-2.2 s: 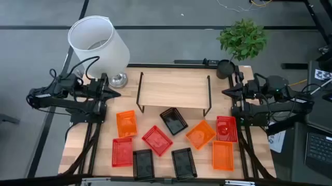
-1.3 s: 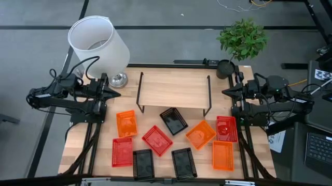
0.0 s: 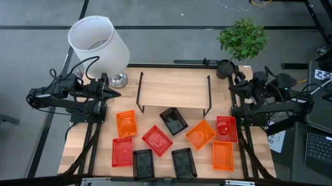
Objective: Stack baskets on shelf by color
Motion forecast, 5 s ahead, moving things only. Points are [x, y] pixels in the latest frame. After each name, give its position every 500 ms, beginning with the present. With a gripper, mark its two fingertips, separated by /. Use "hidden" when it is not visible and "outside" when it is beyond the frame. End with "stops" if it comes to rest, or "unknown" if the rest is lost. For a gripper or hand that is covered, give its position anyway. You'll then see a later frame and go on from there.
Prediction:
robot's left gripper: [122, 95]/[122, 95] [120, 88]/[120, 88] [135, 96]/[135, 96] stops
robot's right gripper: [228, 88]/[228, 88] [231, 89]/[231, 89] [218, 115]/[218, 115] [213, 128]/[213, 128] [222, 162]/[222, 162] [222, 171]/[222, 171] [220, 172]/[220, 167] [221, 176]/[221, 171] [222, 172]/[222, 168] [224, 170]/[223, 166] [220, 166]/[221, 161]

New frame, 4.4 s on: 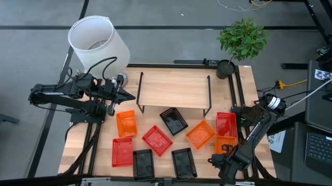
orange plastic basket: [225, 150] [225, 150] [225, 150] [225, 150] [217, 155] [206, 161] [197, 142] [188, 98] [187, 85] [196, 89] [198, 91]
robot's right gripper: [224, 169]/[224, 164] [219, 166]/[219, 162] [222, 167]/[222, 163] [224, 168]/[225, 163] [225, 169]/[225, 168] outside [196, 153]/[196, 153] [188, 109]/[188, 109] [188, 97]/[188, 97] [196, 102]/[196, 102] [196, 104]/[197, 101]

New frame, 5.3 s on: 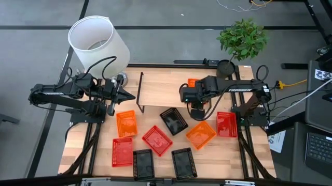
red plastic basket: [227, 125] [227, 125] [227, 125] [227, 125] [227, 125] [227, 125] [227, 125] [227, 125] [227, 125] [227, 130] [208, 134]
robot's right gripper: [194, 105]/[195, 101] [190, 102]/[191, 97] [193, 110]/[193, 105] [197, 122]/[197, 117] [212, 142]/[214, 138] [231, 140]/[232, 135] [229, 138]/[230, 135] [227, 139]/[228, 135] [226, 139]/[227, 136] [226, 144]/[226, 144] [222, 161]/[222, 161]

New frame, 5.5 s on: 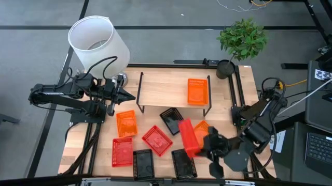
red plastic basket: [189, 138] [179, 91] [174, 69] [172, 69] [173, 82] [172, 86] [171, 82] [172, 88] [171, 90] stops
robot's left gripper: [135, 98]/[135, 98] [135, 98]/[135, 98] [135, 98]/[135, 98] [135, 98]/[135, 98] [135, 98]/[135, 98] [135, 98]/[135, 98] [135, 98]/[135, 98] [135, 98]/[135, 98] [135, 98]/[135, 98] [136, 98]/[136, 98] [146, 102]/[146, 102]
robot's right gripper: [195, 153]/[195, 153] [179, 105]/[179, 105] [177, 86]/[177, 86] [170, 88]/[170, 88] [177, 98]/[177, 98] [173, 102]/[173, 102] [173, 98]/[173, 98] [173, 102]/[174, 101] [172, 104]/[173, 101] [169, 100]/[170, 96] [187, 104]/[187, 99]

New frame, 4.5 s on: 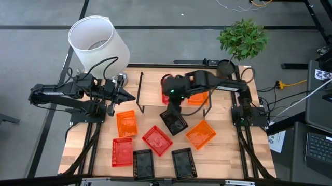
robot's left gripper: [136, 98]/[136, 98] [146, 102]/[146, 102] [158, 98]/[158, 98] [162, 93]/[162, 93] [164, 88]/[164, 88] [166, 87]/[166, 87] [166, 84]/[166, 84] [148, 118]/[148, 118] [142, 146]/[141, 147] [145, 151]/[145, 155] [145, 150]/[145, 154]
robot's right gripper: [169, 100]/[170, 96] [187, 104]/[187, 99] [199, 117]/[199, 112] [203, 126]/[203, 121] [202, 124]/[203, 119] [202, 124]/[203, 119] [202, 125]/[202, 119] [206, 130]/[206, 125] [209, 140]/[209, 135] [210, 148]/[211, 144] [208, 154]/[209, 149]

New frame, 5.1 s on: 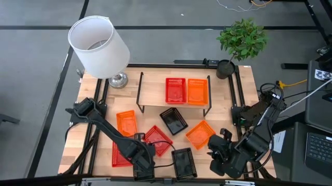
black plastic basket: [144, 164] [144, 164] [144, 164] [144, 166] [142, 171] [146, 167] [152, 113] [154, 89] [153, 89] stops
robot's left gripper: [145, 150]/[145, 154] [144, 150]/[145, 154] [144, 150]/[144, 154] [144, 152]/[144, 155] [139, 158]/[139, 158] [148, 147]/[148, 147] [151, 93]/[151, 93] [154, 77]/[154, 77] [153, 76]/[153, 76] [151, 78]/[151, 78] [153, 75]/[153, 77]

